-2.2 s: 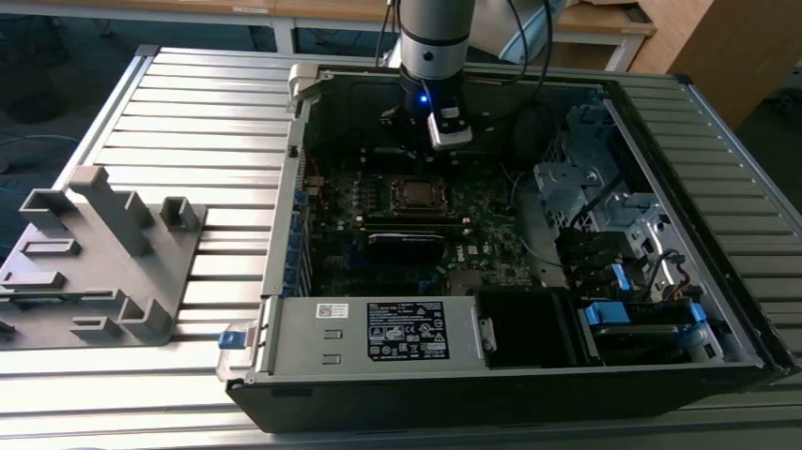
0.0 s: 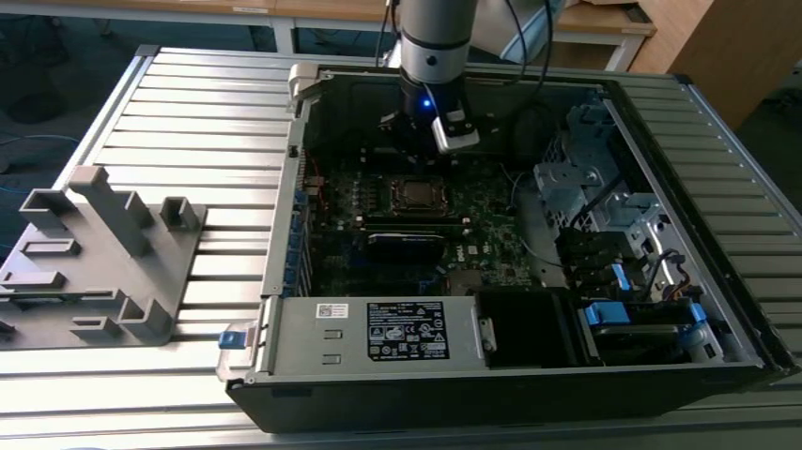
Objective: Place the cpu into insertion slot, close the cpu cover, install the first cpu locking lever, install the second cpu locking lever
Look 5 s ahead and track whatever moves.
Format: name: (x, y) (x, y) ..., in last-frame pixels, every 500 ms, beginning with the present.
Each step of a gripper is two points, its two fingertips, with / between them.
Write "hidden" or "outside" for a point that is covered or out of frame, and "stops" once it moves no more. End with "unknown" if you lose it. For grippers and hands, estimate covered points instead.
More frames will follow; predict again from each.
gripper: (423, 172)/(423, 172) (424, 177)/(423, 177) (424, 183)/(424, 183) stops

